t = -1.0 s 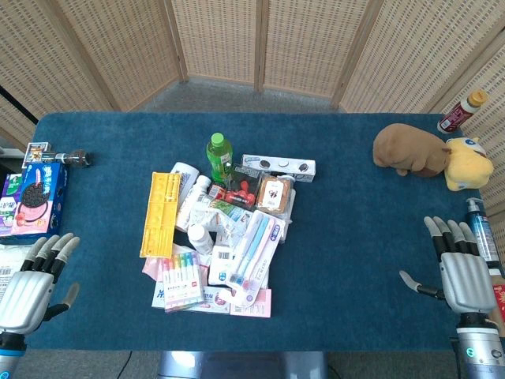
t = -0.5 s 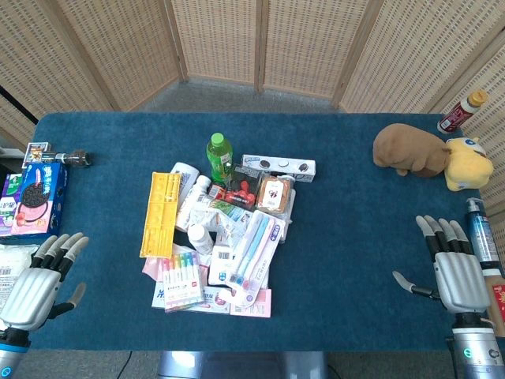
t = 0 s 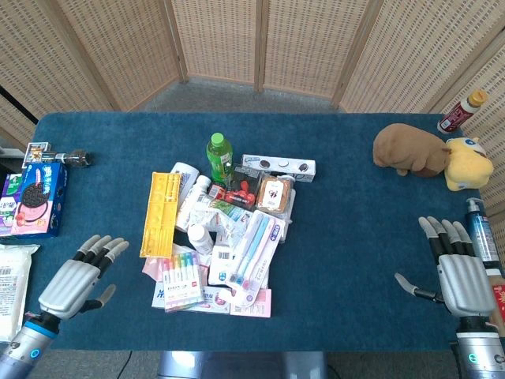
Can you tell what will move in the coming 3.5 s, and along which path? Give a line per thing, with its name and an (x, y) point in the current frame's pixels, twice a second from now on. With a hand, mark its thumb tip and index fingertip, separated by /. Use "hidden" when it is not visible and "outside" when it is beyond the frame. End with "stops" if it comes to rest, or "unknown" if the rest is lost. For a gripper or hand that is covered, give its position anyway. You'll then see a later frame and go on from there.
left robot hand: (114, 286)/(127, 243) (159, 287)/(179, 249) (159, 282)/(178, 245) (132, 275)/(145, 236) (125, 253)/(129, 209) (139, 245)/(134, 198) (153, 239)/(146, 193) (160, 236)/(155, 193)
right robot hand: (396, 275)/(421, 219) (410, 280)/(438, 223) (417, 282)/(448, 225) (403, 281)/(431, 222) (400, 284)/(427, 225) (396, 289)/(421, 228) (397, 291)/(422, 230) (399, 293)/(425, 232)

